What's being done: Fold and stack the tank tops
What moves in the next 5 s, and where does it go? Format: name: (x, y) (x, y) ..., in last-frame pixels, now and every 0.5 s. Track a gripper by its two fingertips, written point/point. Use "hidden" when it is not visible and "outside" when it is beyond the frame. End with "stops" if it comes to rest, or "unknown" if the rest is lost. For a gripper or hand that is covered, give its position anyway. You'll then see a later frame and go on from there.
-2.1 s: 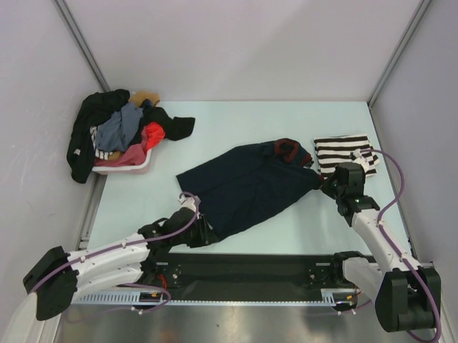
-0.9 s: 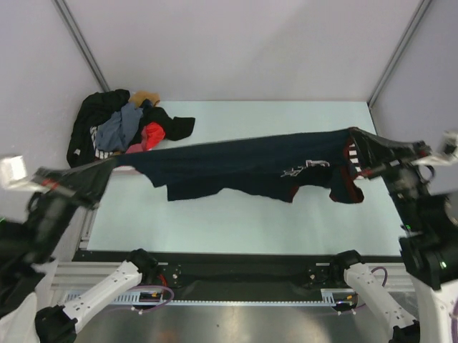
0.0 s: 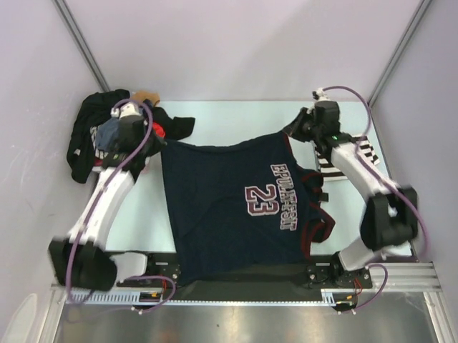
navy tank top with maroon trim: (240, 207) (240, 174) (238, 162) (238, 131) (250, 213) (251, 216) (251, 217) (241, 208) (237, 183) (240, 169) (242, 175)
robot's left gripper: (162, 140)/(162, 140) (172, 117)/(172, 117) (172, 100)/(172, 100) (77, 146)/(77, 146) (109, 101)/(109, 101) (113, 95)/(113, 95) (73, 152)/(73, 152) (147, 96)/(147, 96) (172, 112)/(172, 112) (177, 106)/(177, 106) (174, 127)/(174, 127)
robot's right gripper: (285, 129)/(285, 129) (277, 105)/(277, 105) (279, 94)/(279, 94) (375, 141)/(375, 141) (339, 98)/(339, 98) (323, 90)/(323, 90) (384, 150)/(384, 150) (304, 89)/(304, 89) (283, 103)/(283, 103) (281, 104)/(281, 104) (284, 126)/(284, 126)

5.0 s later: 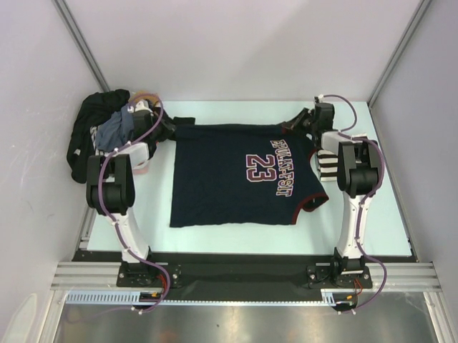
robot's left gripper: (174, 127)/(174, 127) (174, 134)/(174, 134) (176, 149)/(176, 149) (176, 153)/(176, 153) (176, 153)/(176, 153) (176, 158)/(176, 158) (171, 164)/(176, 160) (168, 157)/(178, 150) (186, 155)/(187, 155) (181, 168)/(181, 168) (171, 157)/(173, 157)
robot's right gripper: (284, 126)/(284, 126) (287, 134)/(287, 134) (285, 145)/(285, 145) (289, 153)/(289, 153) (291, 154)/(291, 154) (291, 162)/(291, 162) (291, 163)/(295, 166) (290, 158)/(295, 161) (291, 155)/(292, 156) (294, 163)/(294, 163) (298, 154)/(302, 156)

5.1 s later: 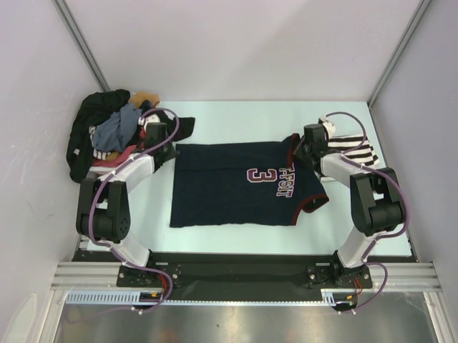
robot's left gripper: (170, 153)/(172, 153) (185, 134)/(186, 133) (179, 148)/(179, 147) (162, 138)/(183, 129) (154, 194)/(173, 182) (158, 221)/(173, 206) (165, 224)/(179, 209) (168, 225)/(177, 216) (172, 225)/(173, 225) (174, 218)/(174, 218) (175, 203)/(175, 203)
robot's right gripper: (298, 150)/(302, 152) (286, 137)/(286, 137) (301, 138)/(301, 138) (292, 132)/(302, 138) (298, 183)/(307, 189) (291, 215)/(300, 222) (294, 223)/(297, 225) (295, 223)/(295, 223) (295, 222)/(295, 222) (299, 211)/(299, 211) (302, 191)/(302, 191)

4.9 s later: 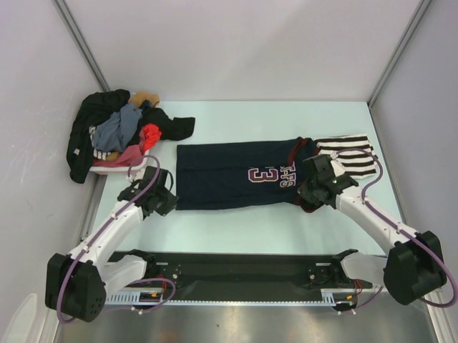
robot's left gripper: (175, 205)/(175, 205) (172, 190)/(172, 190) (172, 174)/(172, 174) (175, 169)/(175, 169) (171, 171)/(175, 167) (155, 164)/(166, 153) (173, 186)/(191, 176) (181, 193)/(196, 184) (180, 191)/(182, 189) (168, 191)/(172, 189) (170, 192)/(178, 186)
robot's right gripper: (302, 194)/(302, 194) (300, 180)/(300, 180) (295, 170)/(295, 170) (296, 167)/(296, 167) (295, 162)/(297, 163) (294, 155)/(304, 163) (292, 175)/(304, 183) (290, 187)/(302, 194) (296, 187)/(306, 194) stops

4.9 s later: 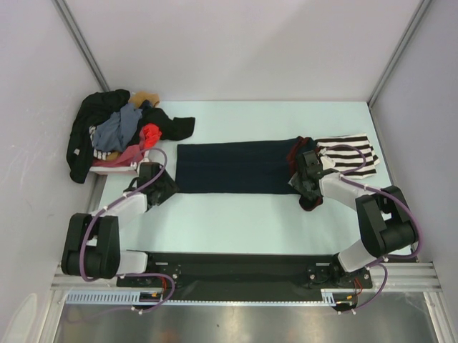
navy tank top with maroon trim: (250, 168) (250, 168) (245, 169) (236, 168) (234, 170) (240, 177) (243, 180) stops
robot's left gripper: (168, 196)/(178, 188) (177, 186)/(177, 186) (173, 191)/(173, 191) (185, 213)/(185, 213) (213, 232)/(213, 232) (242, 242)/(242, 242) (246, 247)/(246, 247) (247, 247)/(247, 247) (242, 253)/(254, 251) (209, 244)/(230, 238) (182, 221)/(201, 214)
robot's right gripper: (294, 184)/(304, 192) (294, 184)/(304, 192) (292, 177)/(301, 184) (280, 155)/(289, 161) (272, 135)/(283, 141) (267, 118)/(283, 128) (262, 109)/(274, 120) (262, 100)/(274, 110) (275, 95)/(290, 105) (287, 85)/(302, 94) (263, 178)/(278, 182)

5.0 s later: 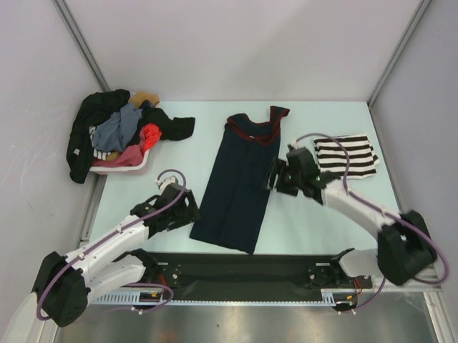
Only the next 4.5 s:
navy tank top with maroon trim: (242, 181) (242, 181) (242, 181) (243, 182) (244, 182) (245, 182) (246, 182) (248, 175) (249, 162) (249, 155)
robot's left gripper: (182, 222)/(200, 215) (185, 232)/(202, 227) (188, 231)/(204, 226) (191, 231)/(205, 227) (197, 239)/(211, 237) (204, 245)/(205, 245) (206, 244)/(206, 244) (219, 227)/(219, 227) (221, 194)/(221, 194) (225, 162)/(225, 162)
robot's right gripper: (263, 184)/(277, 189) (253, 244)/(266, 247) (246, 249)/(255, 251) (257, 250)/(257, 250) (264, 251)/(264, 251) (267, 249)/(267, 249) (272, 250)/(272, 250) (273, 228)/(273, 228) (275, 192)/(275, 192) (278, 162)/(278, 162)

